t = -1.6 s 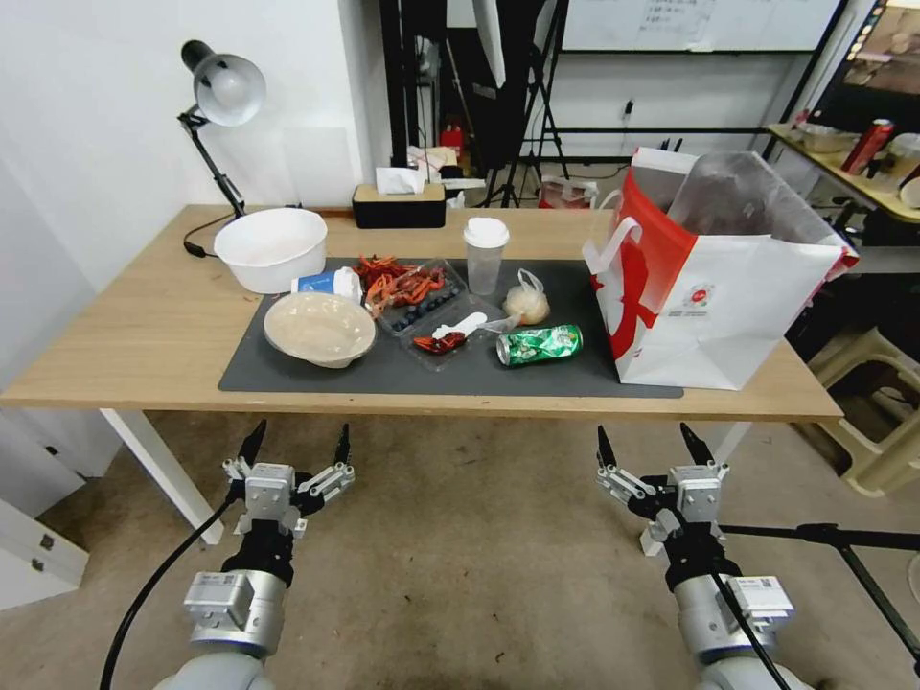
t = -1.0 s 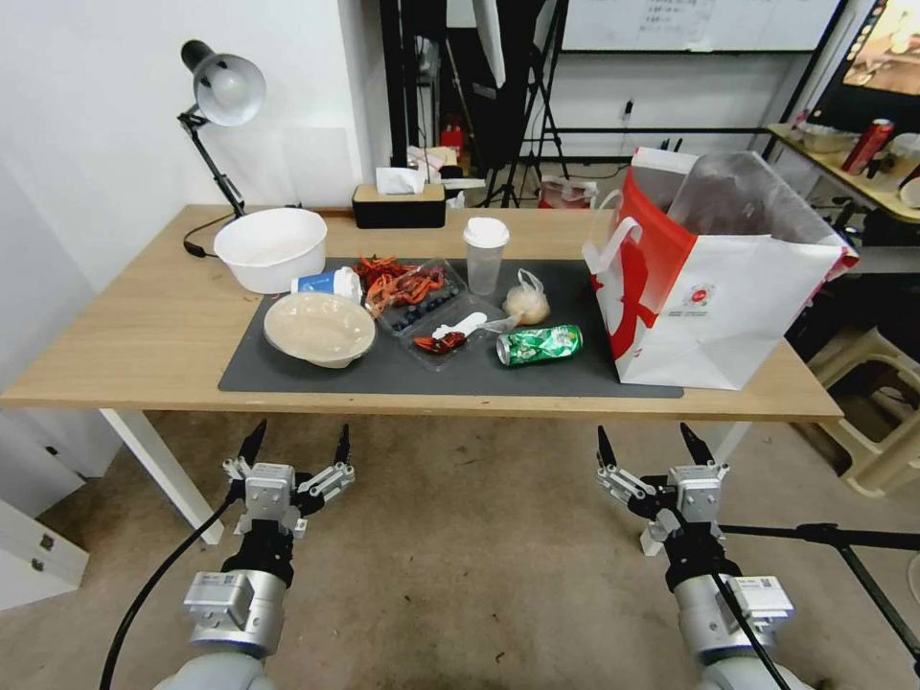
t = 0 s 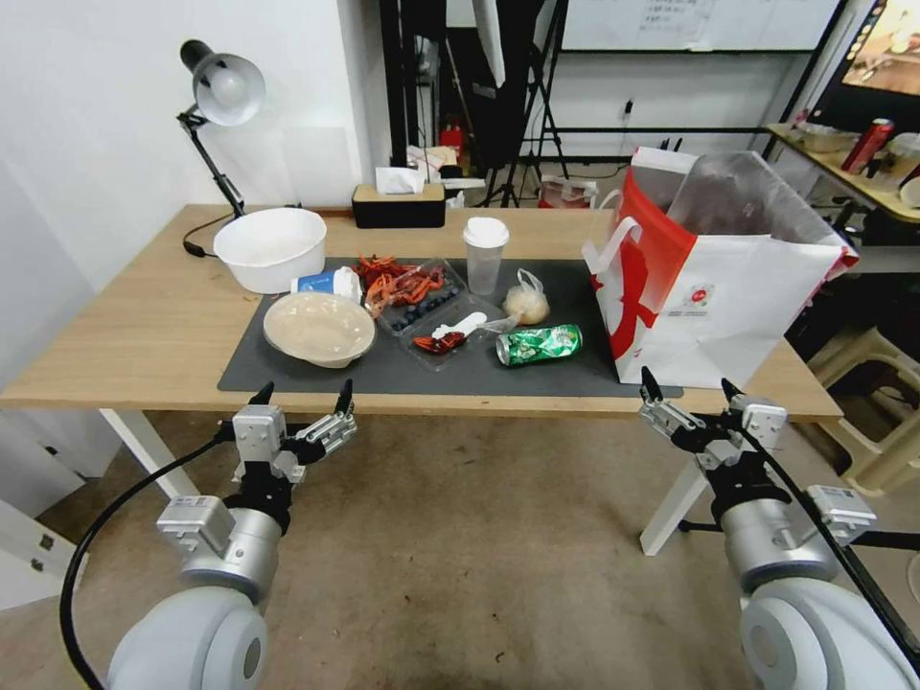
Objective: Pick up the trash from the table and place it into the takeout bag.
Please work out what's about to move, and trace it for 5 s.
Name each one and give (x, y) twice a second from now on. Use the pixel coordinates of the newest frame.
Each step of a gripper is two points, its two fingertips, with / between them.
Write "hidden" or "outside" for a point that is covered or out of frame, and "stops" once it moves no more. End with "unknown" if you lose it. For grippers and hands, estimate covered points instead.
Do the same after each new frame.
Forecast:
green soda can: (539, 345) (539, 345) (539, 345) (539, 345) (539, 345) (539, 345) (539, 345) (539, 345) (538, 345) (535, 328) (614, 206)
robot's left gripper: (276, 386)/(350, 382) (280, 384)/(355, 382) (289, 384)/(364, 386) (288, 390)/(363, 393) (286, 398)/(361, 401) stops
robot's right gripper: (726, 382)/(649, 371) (699, 370)/(625, 362) (651, 347)/(585, 340) (592, 363)/(541, 336) (554, 364)/(525, 320) (566, 365)/(541, 319) (560, 365)/(536, 320) (547, 361)/(524, 316) (540, 356)/(527, 331) (531, 328)/(526, 318) (585, 209)/(583, 206)

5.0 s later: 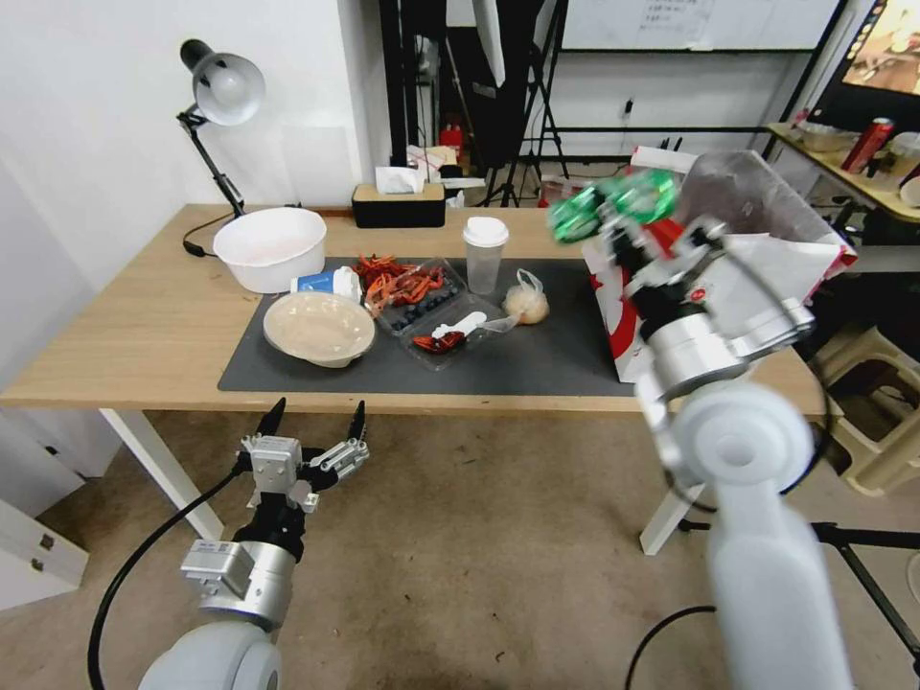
green soda can: (614, 206) (678, 204) (743, 203) hidden hidden hidden hidden hidden hidden hidden hidden
robot's right gripper: (585, 209)/(583, 206) (765, 113)/(761, 110) (781, 164)/(761, 155) (812, 170)/(754, 143) (756, 166)/(699, 137) (685, 268)/(611, 268) (659, 390)/(587, 386) (649, 389)/(579, 381) (611, 336)/(552, 326) (568, 308)/(516, 294) (549, 309)/(506, 295)

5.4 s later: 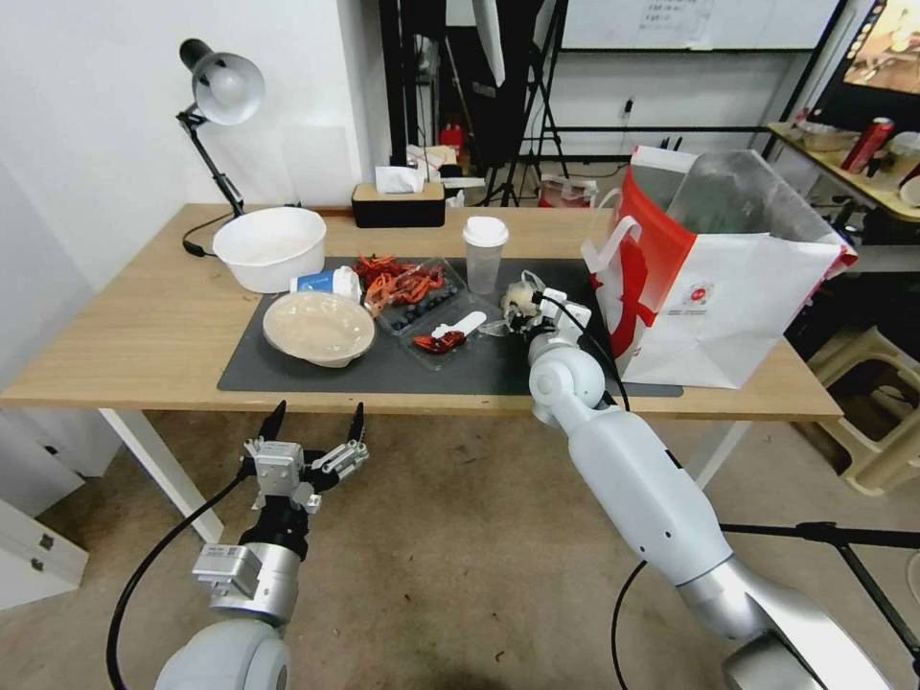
small plastic bag with bun: (522, 300) (522, 264) (556, 211) (654, 186) (732, 165) hidden hidden hidden hidden hidden hidden
robot's right gripper: (537, 311)/(513, 303) (523, 275)/(520, 274) (576, 161)/(573, 160) (740, 151)/(732, 148) (768, 179)/(722, 163) (770, 132)/(709, 98) (664, 233)/(591, 237) (677, 368)/(601, 369) (673, 412)/(601, 407) (653, 348)/(587, 339) (588, 304)/(534, 296)

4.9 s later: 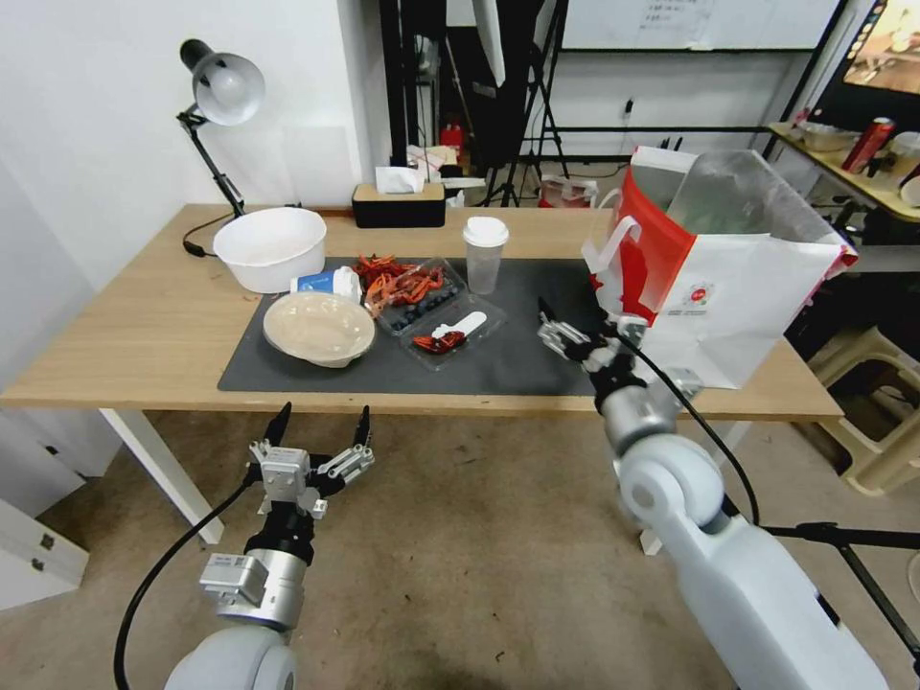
clear plastic cup with white lid: (484, 254) (484, 254) (484, 254) (480, 252) (484, 253) (482, 252) (539, 183) (597, 114) (703, 139) (747, 198) (747, 201)
robot's right gripper: (601, 309)/(545, 300) (554, 280)/(503, 273) (523, 271)/(474, 272) (499, 249)/(450, 251) (509, 251)/(461, 253) (499, 245)/(464, 247) (497, 204)/(483, 204) (585, 108)/(584, 108) (700, 124)/(699, 123) (753, 191)/(753, 190) (762, 197)/(748, 181)

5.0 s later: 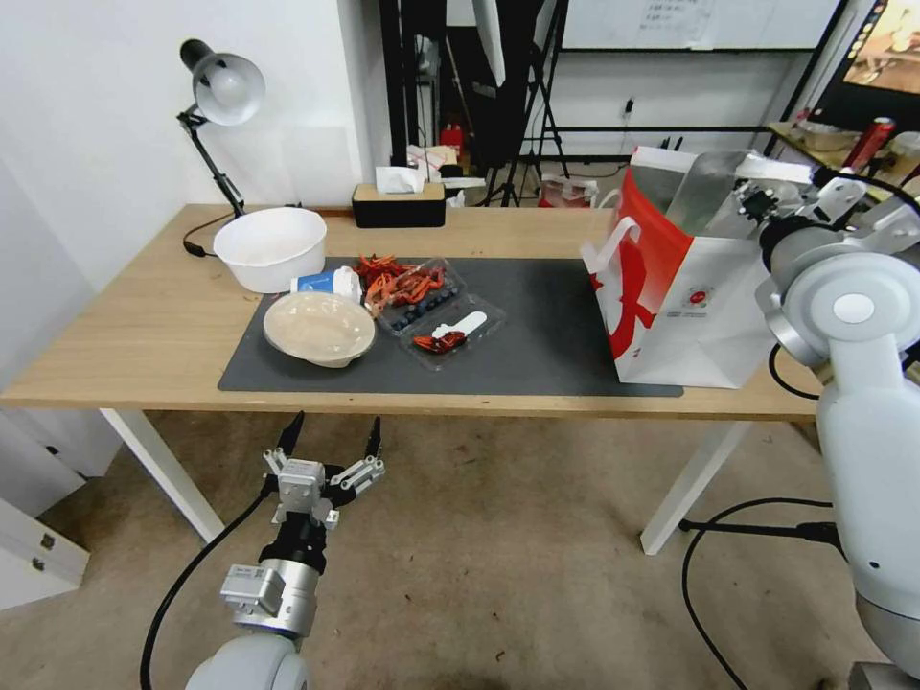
beige oval paper bowl: (319, 328) (319, 328) (319, 328) (319, 328) (319, 328) (319, 328) (319, 328) (319, 328) (319, 328) (334, 318) (340, 311)
robot's left gripper: (306, 414)/(378, 420) (307, 415)/(380, 420) (307, 414)/(379, 420) (307, 413)/(379, 418) (306, 413)/(378, 418) (305, 413)/(378, 419) (299, 396)/(368, 394) (297, 375)/(350, 355) (297, 365)/(344, 343) (313, 353)/(336, 342) (319, 348)/(319, 348)
robot's right gripper: (762, 197)/(748, 181) (774, 212)/(735, 166) (765, 149)/(721, 103) (689, 209)/(612, 210) (685, 345)/(606, 349) (672, 414)/(598, 412) (674, 413)/(601, 409) (671, 412)/(597, 408) stops

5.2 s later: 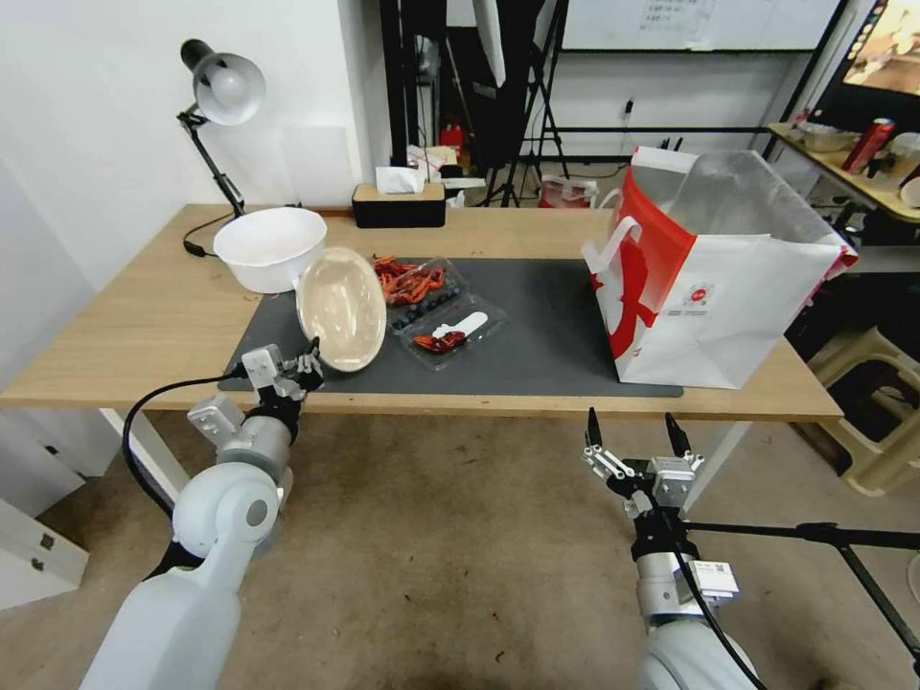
beige oval paper bowl: (341, 309) (381, 234) (447, 197) (565, 121) (633, 126) (701, 131) (769, 137) hidden hidden hidden hidden
robot's left gripper: (317, 342)/(317, 342) (343, 278)/(343, 278) (395, 230)/(396, 230) (503, 154)/(503, 155) (641, 113)/(642, 113) (681, 131)/(681, 131) (705, 143)/(714, 147) (646, 122)/(696, 141) (492, 157)/(553, 174) (391, 216)/(447, 229) (330, 263)/(391, 276)
robot's right gripper: (666, 415)/(592, 410) (668, 415)/(594, 410) (673, 413)/(599, 407) (679, 413)/(605, 405) (685, 413)/(611, 403) (686, 415)/(612, 405) (686, 416)/(612, 406) (690, 414)/(616, 403) (689, 413)/(614, 403) (684, 418)/(610, 408) (681, 419)/(607, 409)

